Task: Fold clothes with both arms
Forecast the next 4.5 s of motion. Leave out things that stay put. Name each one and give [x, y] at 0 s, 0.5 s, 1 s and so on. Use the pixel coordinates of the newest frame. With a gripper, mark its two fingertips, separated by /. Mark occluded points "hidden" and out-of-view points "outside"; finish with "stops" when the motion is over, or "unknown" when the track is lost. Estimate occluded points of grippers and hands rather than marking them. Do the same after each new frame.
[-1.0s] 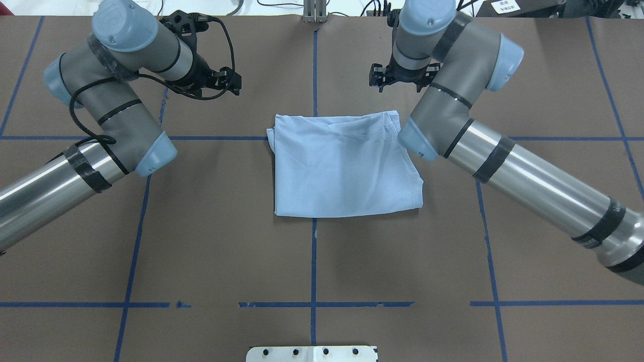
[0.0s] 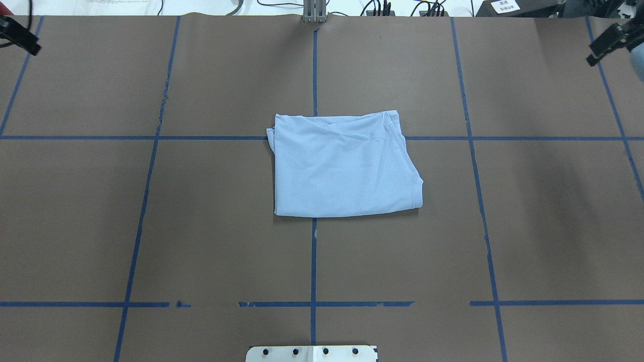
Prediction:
robot's left gripper: outside/[36, 51] outside outside outside outside outside stops
robot's right gripper: [589, 65]/[626, 53] outside outside stops

